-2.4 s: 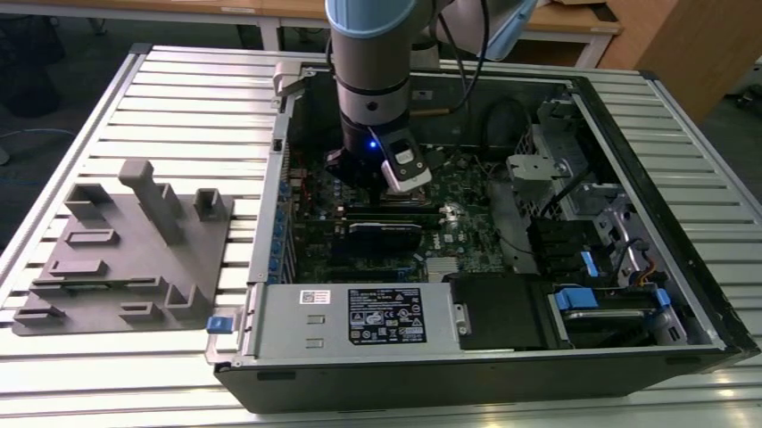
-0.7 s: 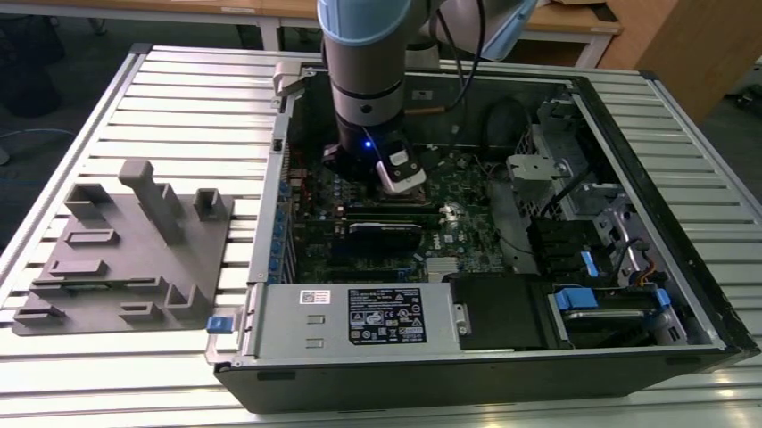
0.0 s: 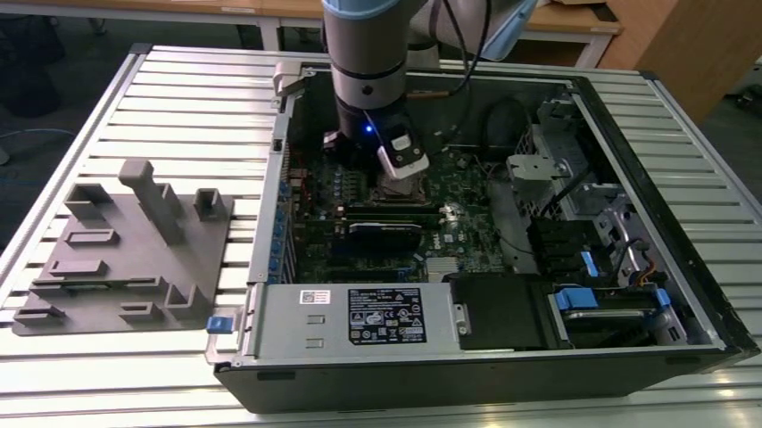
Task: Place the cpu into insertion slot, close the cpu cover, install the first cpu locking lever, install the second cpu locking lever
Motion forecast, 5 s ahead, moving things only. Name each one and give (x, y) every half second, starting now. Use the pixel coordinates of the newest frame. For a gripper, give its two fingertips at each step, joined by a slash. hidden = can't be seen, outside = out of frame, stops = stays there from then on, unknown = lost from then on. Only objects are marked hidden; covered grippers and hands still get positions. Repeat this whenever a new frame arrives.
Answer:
gripper: (374, 182)/(373, 182) (375, 175)/(375, 175) (381, 177)/(380, 177) (381, 175)/(381, 175) (386, 175)/(385, 175) (387, 175)/(387, 175) (388, 176)/(387, 176) (389, 175)/(389, 175) (392, 176)/(392, 176) (393, 179)/(392, 179) (393, 182)/(392, 182)

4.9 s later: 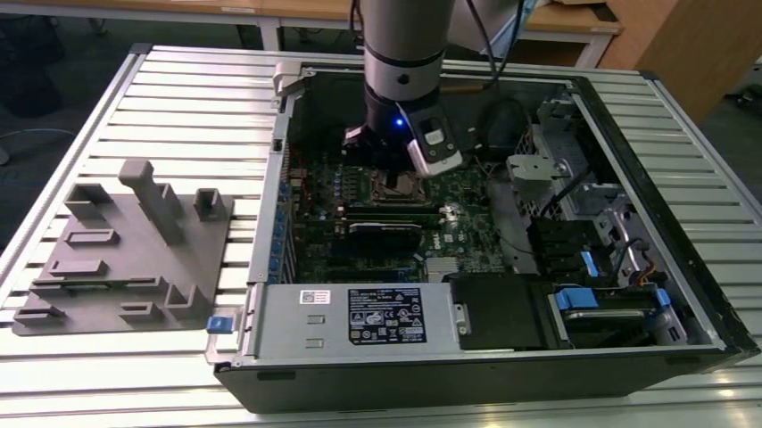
gripper: (393, 182)/(392, 182) (389, 184)/(389, 184) (383, 187)/(382, 187) (379, 191)/(379, 191) (379, 195)/(379, 195) (379, 195)/(378, 195) (376, 198)/(375, 198) stops

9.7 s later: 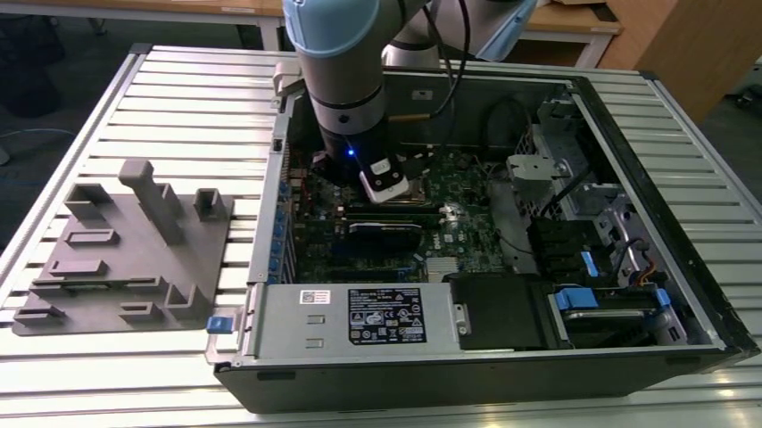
gripper: (367, 196)/(367, 196) (367, 196)/(367, 196) (368, 196)/(367, 196) (368, 191)/(368, 191) (369, 182)/(369, 182) (370, 176)/(369, 176) (371, 175)/(370, 175) (372, 173)/(372, 173) (376, 173)/(375, 173) (380, 173)/(379, 173) (384, 173)/(383, 173)

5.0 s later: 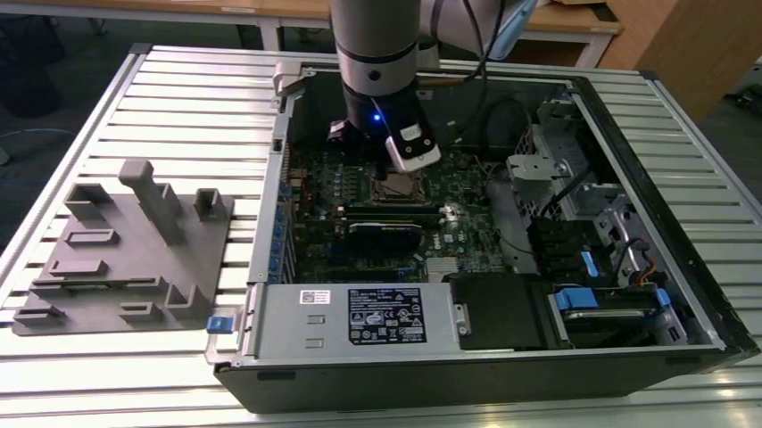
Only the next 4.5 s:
gripper: (384, 173)/(383, 173) (388, 174)/(387, 174) (389, 175)/(388, 175) (389, 178)/(388, 178) (388, 182)/(388, 182) (388, 186)/(387, 186) (386, 189)/(385, 189) (383, 192)/(383, 192) stops

